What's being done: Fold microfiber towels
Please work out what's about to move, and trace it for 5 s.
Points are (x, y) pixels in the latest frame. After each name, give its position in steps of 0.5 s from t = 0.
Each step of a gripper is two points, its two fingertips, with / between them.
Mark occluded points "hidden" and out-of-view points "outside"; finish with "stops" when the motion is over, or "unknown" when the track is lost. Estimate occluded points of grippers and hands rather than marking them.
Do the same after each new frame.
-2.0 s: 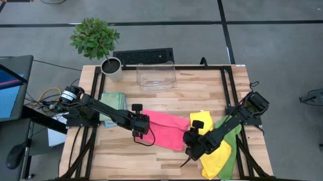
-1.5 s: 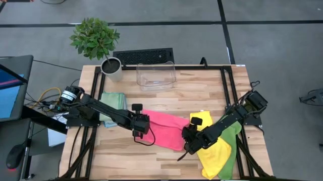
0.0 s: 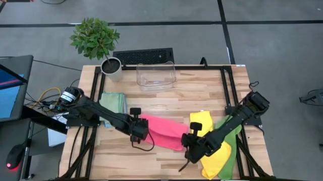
robot's left gripper: (141, 123)/(141, 123) (138, 128)/(138, 128) (137, 131)/(137, 131) (137, 130)/(137, 130) (135, 131)/(135, 133) (132, 128)/(132, 133) (141, 123)/(141, 127) (144, 132)/(144, 136) stops
robot's right gripper: (184, 137)/(184, 137) (184, 147)/(184, 147) (182, 151)/(182, 151) (182, 154)/(183, 149) (179, 152)/(180, 146) (184, 143)/(185, 140) (187, 134)/(190, 130) (187, 136)/(189, 128) (184, 136)/(186, 128) (185, 133)/(186, 130) (185, 132)/(185, 132)

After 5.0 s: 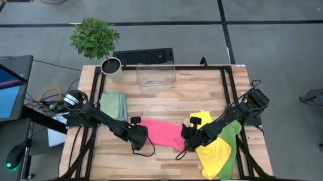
pink microfiber towel: (161, 134) (161, 134) (162, 131) (164, 130) (167, 129) (167, 129) (166, 127) (163, 129) stops
robot's left gripper: (143, 131)/(143, 135) (142, 132)/(143, 135) (143, 131)/(144, 135) (147, 134)/(147, 137) (146, 135)/(146, 136) (146, 136)/(146, 136) (147, 127)/(147, 127) (144, 133)/(144, 135) (138, 127)/(139, 135) (139, 120)/(141, 129) (138, 116)/(139, 122)
robot's right gripper: (185, 132)/(185, 132) (184, 136)/(185, 130) (187, 129)/(188, 128) (186, 125)/(187, 124) (192, 120)/(192, 119) (193, 117)/(197, 111) (183, 129)/(187, 121) (179, 126)/(183, 119) (182, 121)/(186, 115) (181, 120)/(185, 113) (181, 120)/(184, 113)

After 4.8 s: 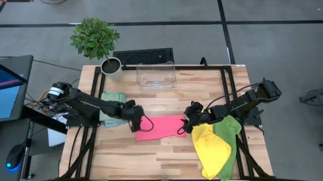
pink microfiber towel: (161, 127) (160, 127) (160, 123) (165, 101) (162, 117) (159, 140) (161, 103) (158, 124) (159, 138) (162, 148) (166, 151)
robot's left gripper: (140, 114)/(142, 121) (136, 117)/(137, 122) (137, 115)/(137, 116) (144, 96)/(144, 96) (139, 110)/(139, 110) (139, 134)/(139, 134) (136, 100)/(136, 100) (138, 126)/(138, 126) (140, 140)/(140, 147) (142, 141)/(143, 149) (145, 144)/(146, 150)
robot's right gripper: (181, 120)/(184, 113) (181, 120)/(184, 114) (183, 118)/(183, 117) (185, 102)/(185, 102) (182, 122)/(182, 122) (177, 144)/(177, 144) (182, 109)/(182, 109) (175, 131)/(175, 131) (175, 153)/(175, 152) (179, 164)/(179, 163) (186, 175)/(186, 168)

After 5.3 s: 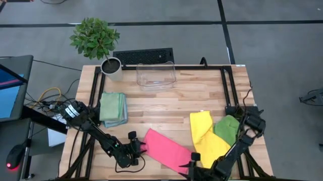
pink microfiber towel: (166, 151) (166, 147) (167, 144) (167, 140) (167, 140) (167, 139) (166, 139) (165, 137) (165, 132) (166, 129) (166, 129)
robot's left gripper: (145, 144)/(146, 150) (145, 141)/(145, 147) (146, 134)/(148, 139) (145, 140)/(146, 146) (146, 141)/(147, 146) (146, 137)/(148, 141) (146, 142)/(146, 143) (146, 144)/(146, 144) (146, 134)/(146, 134) (146, 128)/(147, 132) (151, 125)/(154, 131)
robot's right gripper: (179, 173)/(180, 166) (184, 165)/(184, 162) (190, 143)/(191, 141) (188, 154)/(188, 151) (178, 154)/(179, 153) (178, 153)/(179, 151) (182, 153)/(183, 151) (170, 149)/(171, 147) (175, 136)/(175, 136) (178, 139)/(179, 135) (180, 136)/(182, 132)

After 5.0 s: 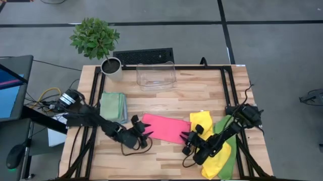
pink microfiber towel: (166, 129) (167, 129) (166, 129) (165, 129) (162, 128) (151, 125) (147, 125) (147, 127) (149, 128) (152, 130) (152, 130)
robot's left gripper: (151, 125)/(154, 131) (159, 126)/(160, 132) (158, 128)/(159, 133) (155, 129)/(157, 134) (154, 129)/(156, 134) (153, 129)/(154, 134) (151, 129)/(153, 134) (143, 126)/(144, 130) (145, 136)/(145, 136) stops
robot's right gripper: (180, 136)/(182, 132) (183, 145)/(184, 140) (183, 149)/(184, 142) (186, 144)/(186, 143) (176, 140)/(176, 140) (161, 136)/(161, 136) (152, 140)/(152, 139) (151, 141)/(151, 140) (150, 144)/(150, 143) (146, 140)/(146, 140) (145, 139)/(145, 135)

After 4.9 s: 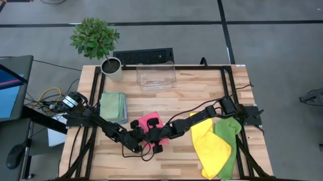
pink microfiber towel: (152, 130) (151, 130) (147, 130) (145, 128) (143, 127) (156, 130) (159, 132) (158, 132) (158, 132) (156, 131) (153, 131)
robot's left gripper: (147, 137)/(147, 137) (144, 137)/(144, 137) (143, 135)/(143, 135) (140, 131)/(140, 131) (141, 133)/(141, 133) (151, 137)/(152, 143) (154, 137)/(155, 144) (154, 137)/(155, 144) (154, 137)/(155, 144) (152, 137)/(153, 144) (150, 134)/(150, 144)
robot's right gripper: (146, 139)/(145, 136) (152, 143)/(151, 137) (155, 145)/(155, 141) (152, 143)/(152, 139) (149, 140)/(149, 135) (157, 152)/(157, 148) (156, 145)/(157, 141) (158, 142)/(158, 138) (153, 141)/(153, 138) (153, 143)/(153, 140) (159, 148)/(159, 145)

